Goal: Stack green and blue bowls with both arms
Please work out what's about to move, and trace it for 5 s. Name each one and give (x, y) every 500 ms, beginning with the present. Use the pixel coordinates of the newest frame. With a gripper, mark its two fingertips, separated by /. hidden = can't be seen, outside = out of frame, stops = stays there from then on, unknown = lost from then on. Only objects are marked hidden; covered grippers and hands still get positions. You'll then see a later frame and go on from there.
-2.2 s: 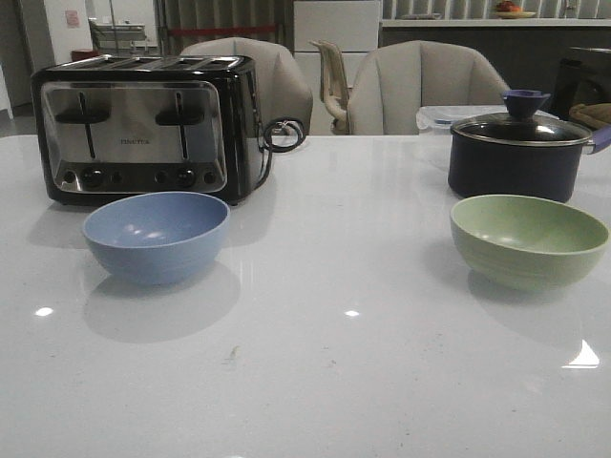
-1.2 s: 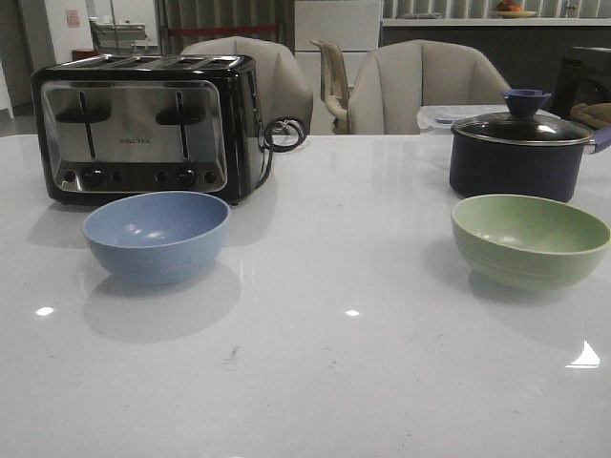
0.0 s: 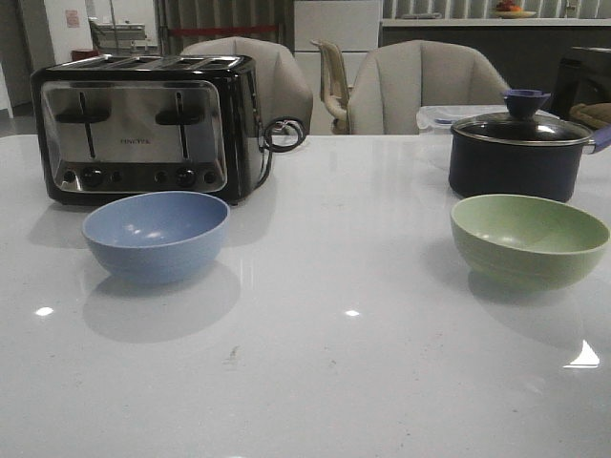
green bowl: (530, 241) (530, 241) (530, 241) (530, 241) (527, 235) (423, 242) (309, 261) (287, 302) stops
robot's left gripper: outside outside outside outside outside outside outside outside outside outside outside/(35, 189)
robot's right gripper: outside outside outside (565, 227)/outside (578, 250)/(600, 253) (546, 156)/(566, 158) (353, 265)/(371, 262) (331, 287)/(363, 280) (394, 111)/(440, 106) outside outside

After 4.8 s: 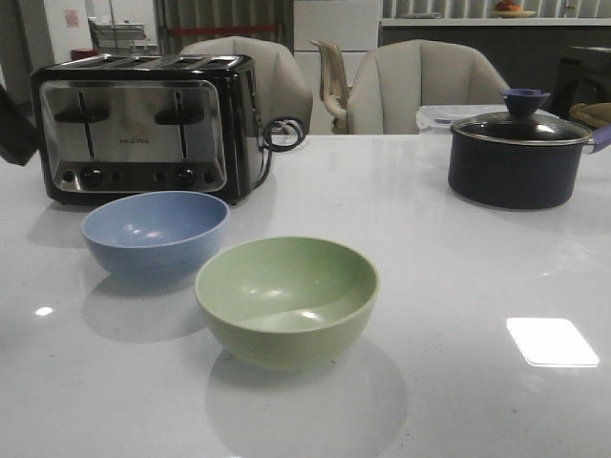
blue bowl: (157, 238) (153, 224) (150, 210) (148, 197) (200, 226) (253, 256) (284, 273) stops
robot's left gripper: outside/(9, 176) (35, 216)/(92, 219) (97, 248)/(127, 247) (97, 199)/(109, 199) (177, 127)/(188, 127) (240, 236)/(252, 239) (218, 194)/(267, 203) (85, 29)/(140, 26) outside outside outside

